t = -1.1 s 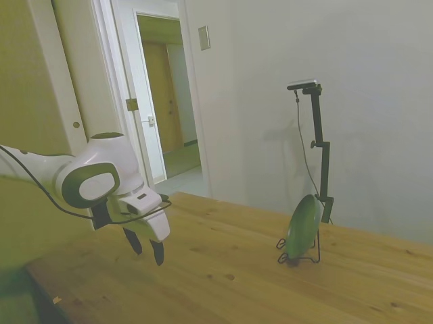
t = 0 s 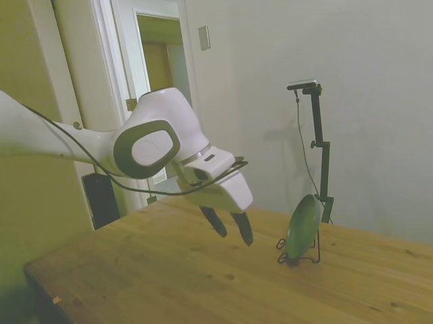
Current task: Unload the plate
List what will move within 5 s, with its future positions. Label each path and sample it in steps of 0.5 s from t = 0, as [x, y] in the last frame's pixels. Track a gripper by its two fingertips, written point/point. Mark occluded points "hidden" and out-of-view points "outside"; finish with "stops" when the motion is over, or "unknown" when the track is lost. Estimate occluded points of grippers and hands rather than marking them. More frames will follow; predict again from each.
green plate: [303, 227] [303, 227] [303, 227] [303, 227] [303, 227] [303, 227] [303, 227] [303, 227] [304, 227] [304, 223] [298, 213]
gripper: [252, 242]/[228, 234] [304, 227]/[277, 223] [305, 219]/[279, 216] [322, 218]/[295, 214] [332, 216]/[307, 212] [328, 216]/[303, 212] [334, 223]/[309, 220] [333, 223]/[312, 221] [327, 222]/[315, 221] [321, 220]/[320, 220] [317, 210]/[317, 210]

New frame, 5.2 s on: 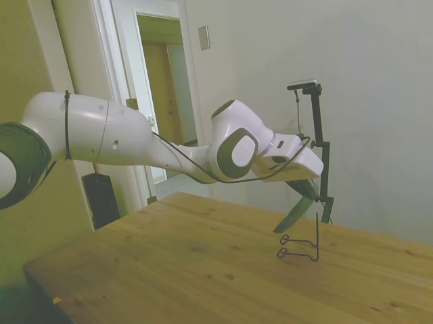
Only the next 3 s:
green plate: [296, 209] [255, 189] [219, 207] [214, 228] [214, 234] [216, 236] [218, 236]
gripper: [314, 199]/[314, 199] [278, 174]/[278, 174] [235, 195]/[235, 195] [237, 222]/[237, 222] [237, 233]/[236, 233] [238, 236]/[238, 236] [240, 217]/[231, 215]

